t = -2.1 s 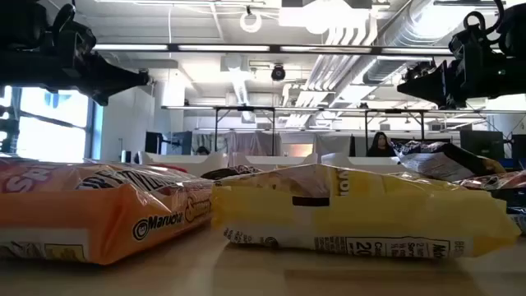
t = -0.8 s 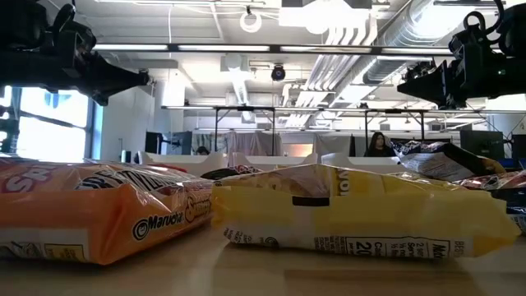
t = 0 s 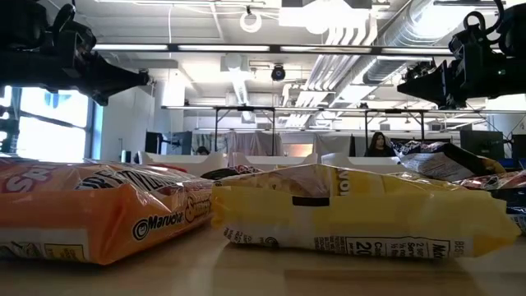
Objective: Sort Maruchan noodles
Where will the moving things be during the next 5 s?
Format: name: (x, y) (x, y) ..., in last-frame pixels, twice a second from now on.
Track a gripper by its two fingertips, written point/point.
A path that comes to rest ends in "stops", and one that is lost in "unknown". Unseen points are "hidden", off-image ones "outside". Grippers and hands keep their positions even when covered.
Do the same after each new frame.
black noodle packet: (233, 178) (233, 178) (233, 178) (233, 178) (233, 178) (233, 178) (233, 178) (233, 178) (232, 178) (228, 178) (217, 177)
robot's right gripper: (397, 90)/(397, 90) (397, 90)/(397, 90) (397, 89)/(397, 89) (408, 27)/(408, 27) (348, 81)/(350, 92) (308, 140)/(328, 151) (300, 164)/(323, 175) (310, 176)/(334, 186) (309, 179)/(332, 188) (304, 186)/(319, 192) (304, 175)/(305, 175)

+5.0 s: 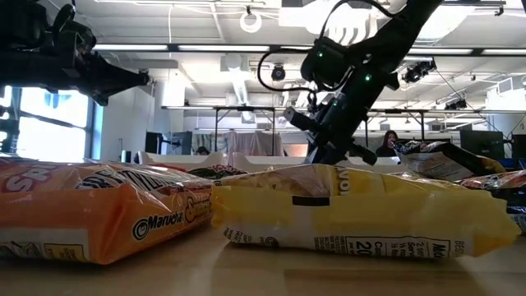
yellow noodle packet: (289, 179) (288, 173) hidden hidden hidden (274, 173) (264, 169) (273, 179) (273, 179) (270, 179) (254, 178)
red noodle packet: (158, 177) (158, 177) (158, 177) (158, 177) (157, 177) (153, 176) (150, 175) (150, 175) (150, 175) (149, 175) (138, 175)
black noodle packet: (217, 177) (217, 177) (217, 177) (217, 177) (216, 177) (211, 177) (207, 177) (207, 177) (207, 177) (206, 177) (194, 176)
robot's right gripper: (304, 175)/(305, 175) (293, 153)/(293, 153) (300, 151)/(309, 154) (299, 170)/(327, 185) (298, 179)/(313, 191) (278, 159)/(279, 159) (255, 125)/(255, 125) (286, 148)/(302, 154) (285, 163)/(307, 176) (270, 175)/(289, 191) (260, 176)/(262, 177)

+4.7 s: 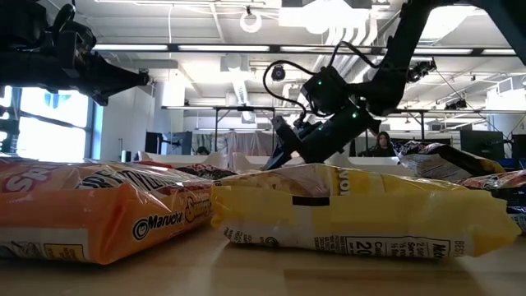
yellow noodle packet: (265, 179) (247, 177) (224, 167) (212, 175) (196, 175) (186, 173) (168, 163) (179, 126) (256, 132) (303, 141) (305, 153)
red noodle packet: (148, 175) (131, 174) (119, 175) hidden hidden hidden hidden hidden hidden hidden hidden
black noodle packet: (205, 177) (187, 176) (168, 177) (166, 178) (163, 178) stops
robot's right gripper: (262, 177)/(276, 190) (255, 168)/(256, 169) (231, 155)/(231, 155) (207, 161)/(220, 174) (181, 168)/(200, 192) (186, 178)/(190, 182) (177, 157)/(177, 157) (196, 111)/(196, 111) (292, 112)/(292, 112) (305, 131)/(305, 131) (301, 143)/(301, 143)

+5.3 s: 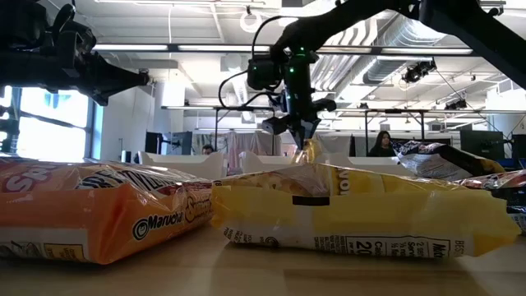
robot's left gripper: (145, 80)/(145, 80) (145, 80)/(145, 80) (145, 80)/(145, 80) (145, 80)/(145, 80) (145, 80)/(145, 80) (145, 80)/(145, 80) (145, 80)/(145, 80) (145, 80)/(145, 80) (145, 80)/(145, 80) (143, 50)/(143, 50) (143, 39)/(143, 39)
robot's right gripper: (302, 148)/(304, 146) (293, 131)/(299, 128) (263, 143)/(263, 143) (272, 170)/(272, 170) (268, 176)/(268, 176) (264, 158)/(265, 158) (220, 144)/(220, 144) (184, 128)/(184, 128) (227, 94)/(227, 94) (248, 111)/(248, 111) (261, 128)/(261, 128)

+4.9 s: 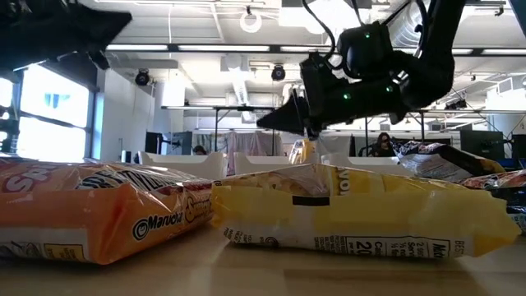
red noodle packet: hidden hidden hidden hidden hidden (166, 151) (199, 153) (231, 155) (246, 156) (249, 154) (251, 151)
robot's left gripper: (135, 21)/(135, 21) (166, 80)/(166, 79) (134, 144)/(137, 137) (104, 173)/(101, 175) (106, 182)/(106, 182) (201, 137)/(201, 137) (244, 131)/(244, 131) (247, 133)/(247, 133) (249, 131)/(249, 131) (252, 127)/(252, 127) (255, 121)/(255, 121)
robot's right gripper: (258, 124)/(258, 124) (266, 132)/(266, 132) (269, 132)/(269, 132) (269, 132)/(269, 132) (269, 132)/(269, 132) (261, 129)/(264, 138) (232, 126)/(247, 144) (233, 124)/(251, 140) (244, 133)/(261, 148) (242, 131)/(260, 145) (241, 130)/(259, 143)

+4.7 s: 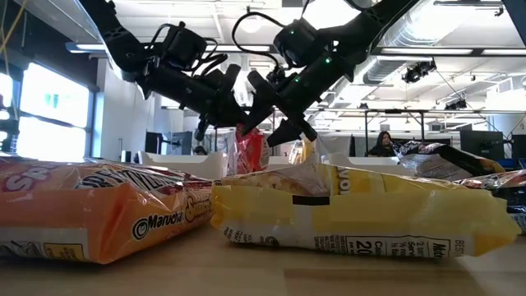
red noodle packet: (250, 153) (251, 150) (252, 147) (253, 145) (254, 141) (258, 135) (269, 121) (283, 103) (358, 102) (379, 140) (381, 149)
robot's left gripper: (253, 123)/(254, 123) (259, 110)/(259, 110) (259, 106)/(259, 106) (253, 109)/(253, 109) (257, 101)/(257, 101) (259, 95)/(259, 95) (253, 84)/(254, 81) (211, 88)/(211, 87) (206, 98)/(206, 96) stops
robot's right gripper: (242, 132)/(260, 146) (243, 133)/(260, 144) (241, 129)/(260, 136) (246, 123)/(262, 133) (245, 128)/(264, 137) (250, 132)/(266, 139) (257, 135)/(259, 136) (289, 95)/(290, 95) (363, 95)/(363, 95) (380, 132)/(380, 132) (384, 141)/(384, 141)

